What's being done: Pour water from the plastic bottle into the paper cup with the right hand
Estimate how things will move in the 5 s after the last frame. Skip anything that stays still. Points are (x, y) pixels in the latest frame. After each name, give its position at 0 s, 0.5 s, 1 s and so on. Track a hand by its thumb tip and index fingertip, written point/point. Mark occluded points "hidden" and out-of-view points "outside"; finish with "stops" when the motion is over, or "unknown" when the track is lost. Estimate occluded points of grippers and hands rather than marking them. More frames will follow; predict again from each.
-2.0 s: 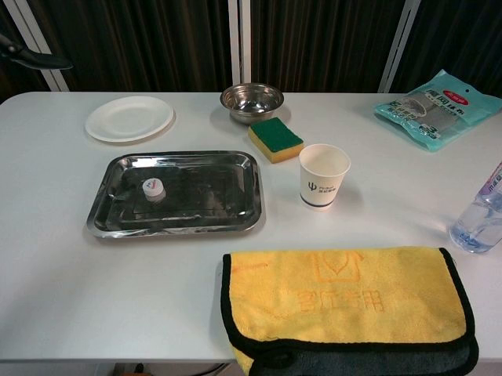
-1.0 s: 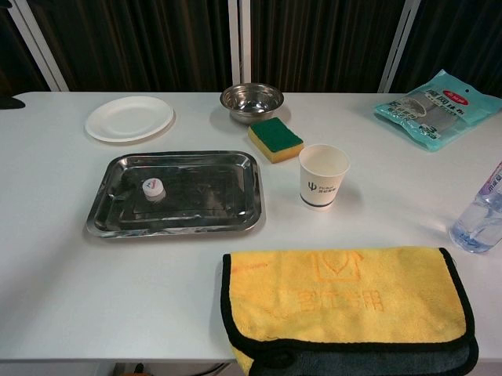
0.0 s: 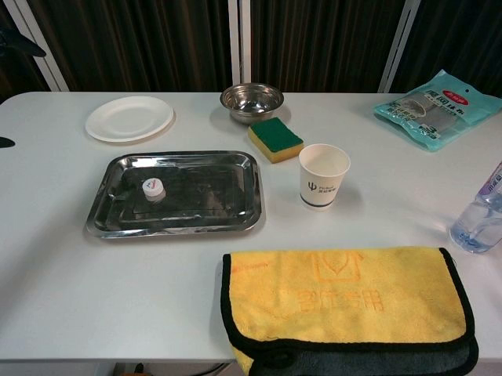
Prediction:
clear plastic water bottle: (496, 202) (496, 202) (496, 202) (496, 202) (496, 202) (495, 201) (496, 195) (499, 183) (499, 164) (485, 130) (446, 118)
left robot hand: (15, 144)/(45, 55) (20, 148)/(53, 61) (21, 151)/(55, 64) (24, 153)/(59, 67) (23, 153)/(58, 66) (22, 152)/(57, 66) (22, 152)/(56, 66) (21, 151)/(56, 65) (19, 150)/(53, 64) (9, 143)/(41, 55) (6, 141)/(38, 52)
right robot hand: outside outside outside outside (500, 211)/(493, 140) (500, 207)/(493, 144) (500, 202)/(489, 147) (500, 194)/(491, 150) (500, 181)/(498, 138) (491, 150)/(485, 98) (441, 138)/(442, 92)

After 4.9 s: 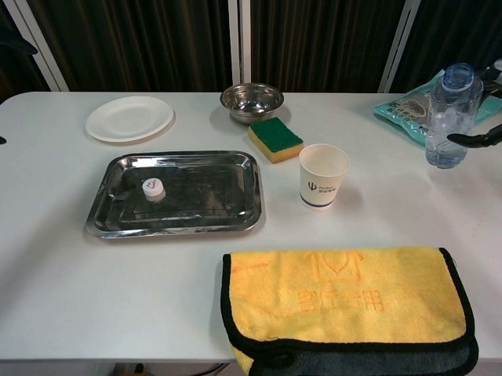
clear plastic water bottle: (453, 117) (418, 123) (392, 128) (386, 126) (381, 123) (377, 122) (373, 120) (369, 119) (366, 118) (362, 116) (361, 115)
right robot hand: (447, 137)/(449, 91) (416, 144)/(412, 96) (395, 150)/(380, 99) (388, 147)/(364, 103) (383, 143)/(355, 103) (379, 141)/(347, 105) (378, 138)/(342, 106) (377, 135)/(339, 106) (375, 131)/(336, 105) (373, 128)/(332, 103) (372, 125)/(331, 101)

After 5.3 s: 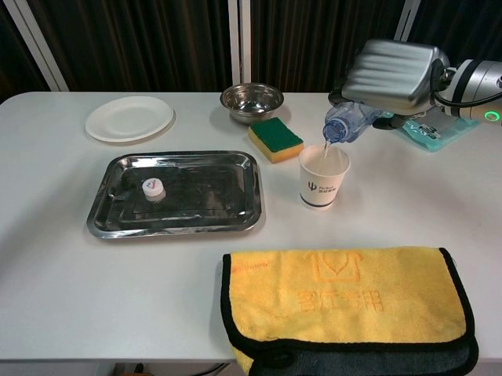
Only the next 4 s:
clear plastic water bottle: (360, 114) (363, 114) (365, 104) (387, 89) (412, 97) (412, 112) (408, 123) stops
right robot hand: (372, 124)/(330, 100) (373, 126)/(333, 100) (370, 124)/(345, 84) (384, 107)/(383, 71) (404, 109)/(415, 77) (404, 123)/(417, 89) (400, 137)/(414, 99) (406, 146)/(421, 93) (426, 147)/(434, 81)

